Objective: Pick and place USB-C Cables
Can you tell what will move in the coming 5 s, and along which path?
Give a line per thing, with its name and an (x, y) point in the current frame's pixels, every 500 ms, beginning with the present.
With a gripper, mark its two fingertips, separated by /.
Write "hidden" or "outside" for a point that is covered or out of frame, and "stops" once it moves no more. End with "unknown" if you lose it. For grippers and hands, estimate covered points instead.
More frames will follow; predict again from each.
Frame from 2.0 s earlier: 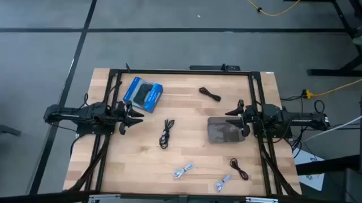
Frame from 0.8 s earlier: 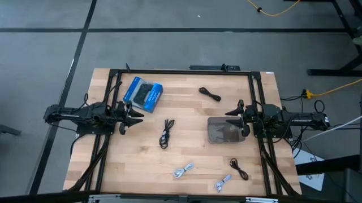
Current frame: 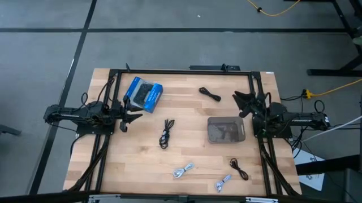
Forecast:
right gripper: (235, 91)/(232, 95) (249, 78)/(246, 81) (235, 70)/(228, 73) (219, 70)/(211, 74) (214, 77)/(204, 82) (215, 85)/(205, 91) (214, 90)/(206, 96) (212, 92)/(207, 96) (209, 91)/(206, 94) (209, 93)/(206, 95) (217, 109)/(215, 112)

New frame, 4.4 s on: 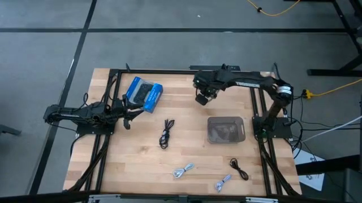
black bundled cable: (206, 91) hidden hidden (227, 133) stops
right gripper: (207, 90)/(205, 92) (216, 106)/(213, 109) (224, 123)/(222, 125) (227, 128)/(224, 134) (202, 119)/(198, 127) (177, 118)/(176, 126) (166, 124)/(167, 135) (167, 127)/(170, 138) (184, 136)/(186, 147) (183, 154)/(184, 165) (182, 163)/(184, 174)

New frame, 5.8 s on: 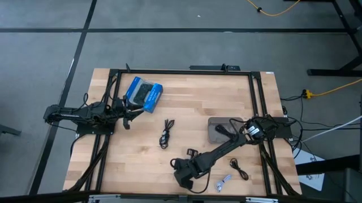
right gripper: (183, 169)/(184, 171) (187, 159)/(189, 162) (198, 143)/(199, 146) (213, 130)/(214, 133) (224, 126)/(227, 130) (222, 126)/(227, 133) (231, 152)/(239, 150) (233, 164)/(243, 159) (233, 166)/(243, 161) (234, 166)/(243, 161) (234, 163)/(244, 158)

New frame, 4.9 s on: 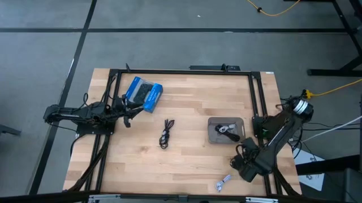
dark brown bundled cable: (239, 169) hidden hidden hidden (228, 155) (219, 127) (220, 132) (220, 133) stops
right gripper: (235, 162)/(244, 157) (233, 168)/(243, 163) (235, 171)/(242, 167) (238, 171)/(240, 169) (226, 156)/(229, 153) (218, 128)/(221, 126) (218, 133)/(221, 131) (219, 134)/(222, 132) (219, 136)/(222, 133) (216, 136)/(221, 132) (214, 137)/(221, 131)

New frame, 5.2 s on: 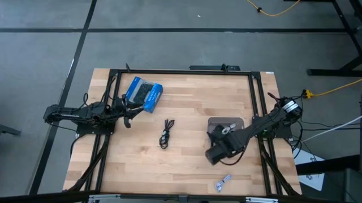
right gripper: (213, 138)/(221, 131) (217, 155)/(224, 149) (220, 173)/(228, 167) (221, 180)/(229, 177) (219, 179)/(228, 180) (218, 178)/(228, 184) (219, 179)/(228, 185) (219, 179)/(227, 186) (219, 180)/(225, 186) (219, 180)/(223, 184) (220, 179)/(222, 182)

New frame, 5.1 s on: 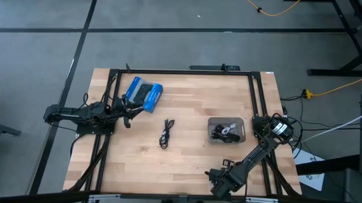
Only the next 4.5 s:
pale lavender bundled cable: hidden hidden (210, 139) hidden hidden hidden hidden (229, 127) stops
right gripper: (220, 179)/(222, 182) (217, 172)/(219, 174) (211, 148)/(213, 151) (221, 130)/(223, 133) (224, 124)/(228, 130) (198, 109)/(194, 115) (180, 109)/(175, 117) (170, 117)/(166, 126) (163, 124)/(166, 133) (162, 130)/(170, 135)

